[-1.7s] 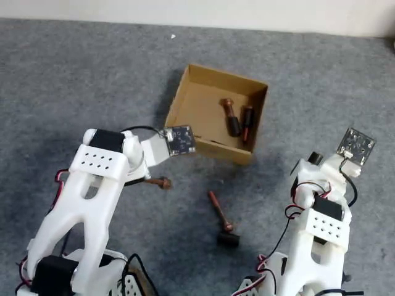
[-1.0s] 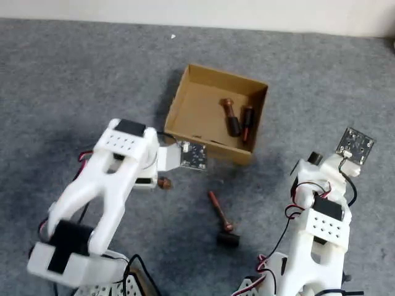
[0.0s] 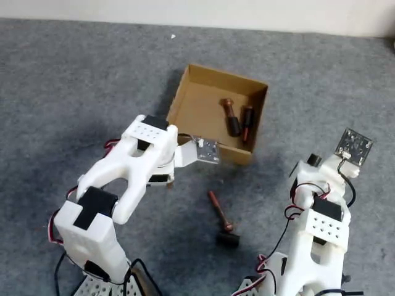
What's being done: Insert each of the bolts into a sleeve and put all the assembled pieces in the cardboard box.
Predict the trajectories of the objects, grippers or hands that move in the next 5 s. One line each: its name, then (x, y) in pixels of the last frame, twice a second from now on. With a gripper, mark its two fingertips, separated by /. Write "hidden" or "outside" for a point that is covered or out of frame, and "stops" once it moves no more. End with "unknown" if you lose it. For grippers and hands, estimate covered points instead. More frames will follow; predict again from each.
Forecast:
copper bolt: (152, 182) (146, 167) (139, 152) (135, 138) (139, 130) (154, 133) (167, 139) (169, 141) (167, 143) (179, 160) (181, 162)
black sleeve: (312, 163) (286, 155) (260, 147) (232, 144) (196, 160) (180, 160) (181, 161) stops
left gripper: (159, 178)/(158, 186) (148, 162)/(151, 168) (137, 146)/(145, 149) (128, 131)/(140, 132) (131, 123)/(141, 122) (145, 127)/(156, 124) (158, 133)/(170, 130) (160, 135)/(173, 132) (157, 138)/(169, 136) (172, 155)/(188, 159) (169, 160)/(189, 171)
right gripper: (305, 165)/(318, 170) (279, 158)/(292, 161) (253, 151)/(267, 151) (225, 149)/(239, 146) (189, 164)/(203, 159) (172, 163)/(187, 157) (173, 163)/(188, 156) (173, 164)/(188, 157) (172, 165)/(186, 157) (172, 165)/(186, 157) (173, 163)/(190, 156)

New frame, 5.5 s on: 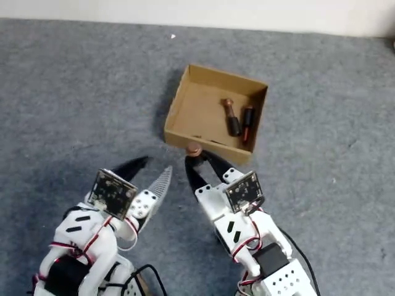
copper bolt: (194, 158) (195, 159) (218, 149) (234, 130) (234, 117) (238, 119) (237, 128) (231, 130) stops
black sleeve: (194, 158) (195, 160) (218, 150) (234, 130) (234, 115) (238, 116) (235, 122) (228, 124) stops
copper bolt with black sleeve on its tip: (231, 118) (231, 118) (231, 118) (231, 118) (231, 118) (228, 118) (218, 119) (201, 122) (197, 123) stops
copper bolt in black sleeve: (248, 123) (248, 123) (248, 123) (248, 123) hidden hidden (245, 123) (240, 123) stops
left gripper: (149, 157)/(171, 166) (122, 162)/(139, 164) (115, 168)/(123, 170) stops
right gripper: (187, 158)/(203, 153) (188, 161)/(204, 156) (211, 152)/(226, 148) (226, 130)/(243, 127) (226, 117)/(242, 115) (231, 117)/(248, 115) (230, 126)/(252, 121) (228, 176)/(247, 166) (221, 226)/(240, 210) (224, 241)/(238, 229) (228, 226)/(237, 218)

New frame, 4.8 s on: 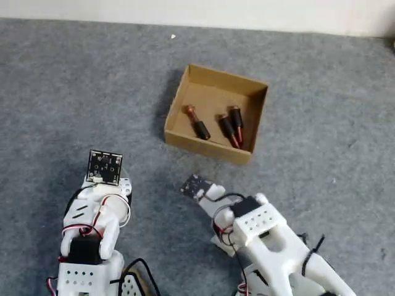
copper bolt: hidden (220, 208) (220, 208) (219, 208) (211, 209) (196, 209) (195, 209) (191, 207) (182, 201) (173, 196) (168, 192)
black sleeve: hidden hidden hidden hidden hidden (202, 205) hidden hidden hidden hidden (226, 176)
left gripper: (115, 166)/(123, 168) (115, 166)/(123, 168) (104, 168)/(111, 169) (94, 169)/(102, 170) (94, 169)/(102, 170) (94, 169)/(102, 170) (84, 170)/(91, 170) (73, 171)/(82, 171) (89, 170)/(99, 173) (104, 170)/(117, 175) (122, 172)/(138, 179)
right gripper: (225, 241)/(234, 232) (232, 204)/(243, 197) (234, 215)/(245, 207) (234, 223)/(245, 215) (219, 218)/(230, 210) (206, 215)/(217, 206) (208, 221)/(218, 212) (199, 215)/(210, 206) (207, 199)/(219, 192) (215, 184)/(228, 179) (221, 181)/(235, 177)

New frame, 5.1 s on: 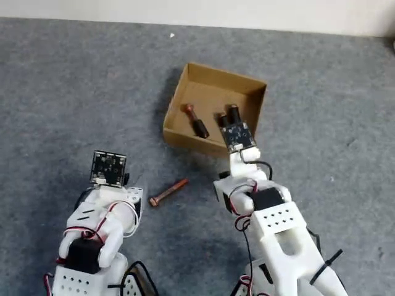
copper bolt: (168, 192) (168, 192) (168, 192) (169, 189) (152, 183) (153, 183) (153, 181) (154, 179) (143, 186) (140, 188) (137, 174)
left gripper: (127, 174)/(144, 180) (135, 192)/(153, 200) (146, 194)/(162, 203) (149, 194)/(157, 200) (125, 181)/(136, 181) (117, 173)/(139, 166) (122, 176)/(144, 167) (126, 179)/(149, 168) (130, 179)/(142, 173) (130, 179)/(138, 174) (127, 166)/(136, 162)

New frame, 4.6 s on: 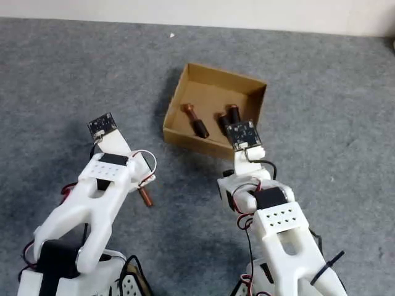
copper bolt: (140, 188) (136, 171) (135, 153) (135, 139) (142, 134) (171, 141) (194, 152) (193, 150) (193, 149) (193, 147) (194, 153)
black sleeve: (230, 178) (231, 173) (229, 169) (223, 167) (215, 167) (210, 167) (205, 169) (205, 169) (204, 170) (202, 172) (202, 172)
left gripper: (130, 179)/(138, 174) (127, 162)/(136, 158) (126, 145)/(136, 142) (127, 131)/(136, 128) (134, 127)/(145, 125) (162, 134)/(174, 133) (185, 144)/(197, 145) (184, 142)/(196, 142) (184, 142)/(196, 142) (183, 140)/(195, 140) (185, 146)/(197, 147)
right gripper: (224, 183)/(238, 179) (223, 176)/(238, 173) (221, 170)/(237, 168) (214, 166)/(231, 165) (207, 165)/(222, 163) (202, 165)/(217, 163) (197, 169)/(212, 165) (197, 169)/(211, 165) (196, 170)/(211, 165) stops

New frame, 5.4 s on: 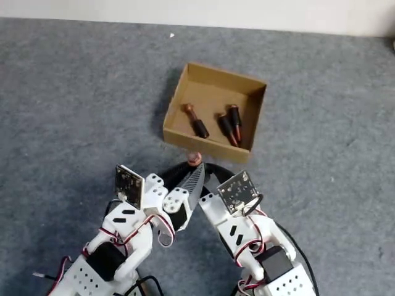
copper bolt: (199, 169) (199, 170) (207, 173) (210, 167) (211, 166) (212, 165) (213, 163) (224, 168) (228, 155) (235, 116) (240, 106)
black sleeve: (201, 173) (201, 173) (207, 173) (209, 167) (210, 166) (212, 165) (213, 163) (224, 168) (228, 154) (235, 114) (240, 103)
left gripper: (191, 162)/(203, 163) (193, 163)/(206, 165) (186, 171)/(209, 180) (189, 176)/(193, 177) (170, 179)/(175, 180) (151, 182)/(157, 184) (132, 185)/(139, 187) (130, 202)/(136, 204) stops
right gripper: (194, 172)/(209, 166) (194, 171)/(209, 166) (199, 170)/(215, 163) (201, 162)/(218, 157) (202, 161)/(219, 156) (204, 159)/(220, 155) (205, 158)/(222, 154) (216, 164)/(233, 162) (220, 152)/(236, 151) (227, 114)/(242, 111) (233, 105)/(248, 102)

